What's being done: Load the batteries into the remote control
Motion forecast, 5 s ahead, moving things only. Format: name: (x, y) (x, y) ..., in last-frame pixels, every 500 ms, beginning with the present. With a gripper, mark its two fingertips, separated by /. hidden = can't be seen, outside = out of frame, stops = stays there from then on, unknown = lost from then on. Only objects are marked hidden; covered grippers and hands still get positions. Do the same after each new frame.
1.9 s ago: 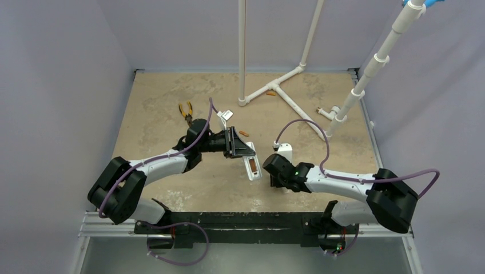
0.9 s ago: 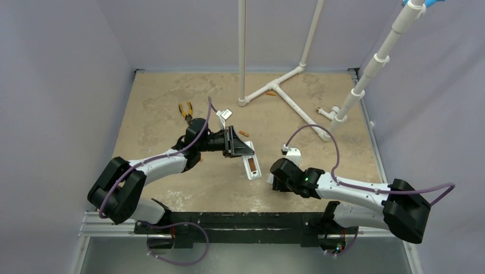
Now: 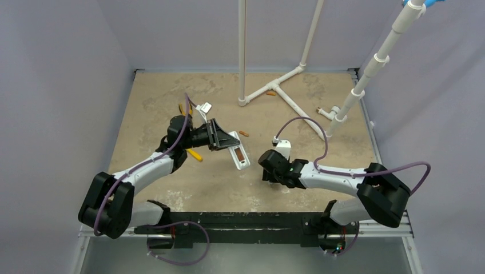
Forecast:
robot's right gripper: (265, 175)/(275, 175) (266, 177)/(272, 176) (269, 180)/(275, 179) (272, 184)/(280, 184) (271, 182)/(278, 183) (272, 182)/(278, 182) (269, 181)/(275, 181) (270, 181)/(275, 181) (270, 180)/(273, 180) (281, 184)/(285, 183) (279, 180)/(283, 179)

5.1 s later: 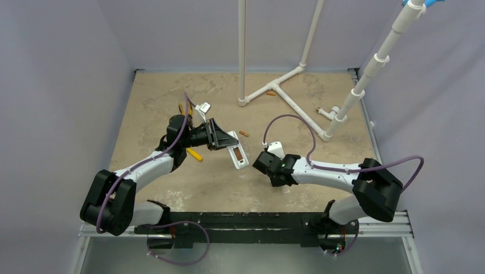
robot's right gripper: (278, 179)/(282, 178) (273, 178)/(276, 177) (267, 184)/(278, 181) (273, 184)/(279, 183) (269, 183)/(276, 181) (264, 182)/(269, 180) (265, 180)/(268, 179) (279, 182)/(280, 182) (279, 179)/(284, 178) (281, 182)/(288, 182) (278, 184)/(283, 185)

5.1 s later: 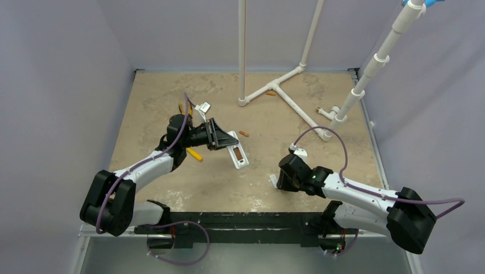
small white battery cover: (275, 181) (273, 181) (272, 181) (272, 181) (272, 180) (272, 180) (268, 173) (261, 160) (248, 134) (247, 130) (246, 129)
robot's right gripper: (277, 184)/(283, 185) (275, 186)/(279, 186) (275, 185)/(277, 186) (280, 175)/(281, 175) (280, 169)/(283, 169) (276, 179)/(280, 179) (277, 179)/(278, 179) (267, 158)/(268, 158) (253, 128)/(254, 128) (252, 130)/(255, 129) (248, 124)/(255, 122)

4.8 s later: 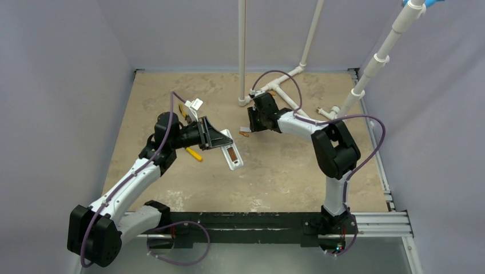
robot's right gripper: (251, 128)/(256, 126) (246, 126)/(253, 119) (252, 130)/(255, 119) (250, 127)/(250, 115) (250, 130)/(250, 120) (250, 130)/(249, 121) (247, 133)/(246, 124) (245, 130)/(244, 128) (243, 128)/(243, 127) (244, 120)/(244, 117) (246, 123)/(246, 117)

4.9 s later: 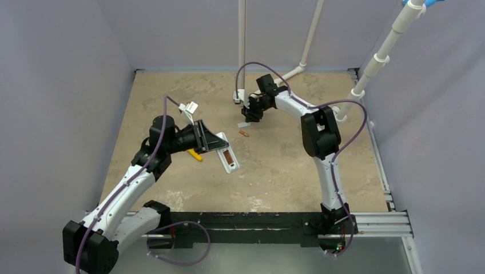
small white battery cover: (244, 125) (244, 125) (246, 126) (249, 129) (250, 129) (250, 128) (250, 129) (250, 129) (249, 130) (249, 133) (249, 139)
robot's right gripper: (246, 121)/(246, 115) (247, 125)/(247, 122) (250, 128)/(250, 128) (251, 128)/(252, 126) (254, 135)/(254, 129) (254, 131)/(255, 129) (254, 130)/(254, 129) (254, 129)/(255, 126) (252, 127)/(251, 119) (253, 133)/(252, 126) (254, 138)/(254, 137)

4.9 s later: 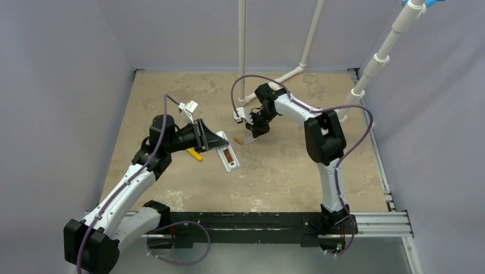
white remote control: (227, 151) (227, 151) (227, 151) (223, 151) (211, 143) (204, 141) (203, 141) stops
small white battery cover: (249, 139) hidden hidden hidden hidden hidden (259, 170) stops
robot's left gripper: (226, 142)/(228, 142) (226, 141)/(228, 141) (226, 141)/(228, 141) (223, 141)/(225, 141) (205, 131)/(207, 130) (201, 132)/(203, 131) (199, 133)/(201, 132) stops
robot's right gripper: (254, 137)/(254, 136) (259, 150)/(259, 149) (261, 153)/(261, 152) (260, 162)/(261, 161) (262, 166)/(263, 165) (261, 175)/(262, 170) (256, 156)/(266, 144) (263, 102)/(284, 97) (245, 132)/(257, 123) (238, 145)/(246, 137) (239, 140)/(242, 137)

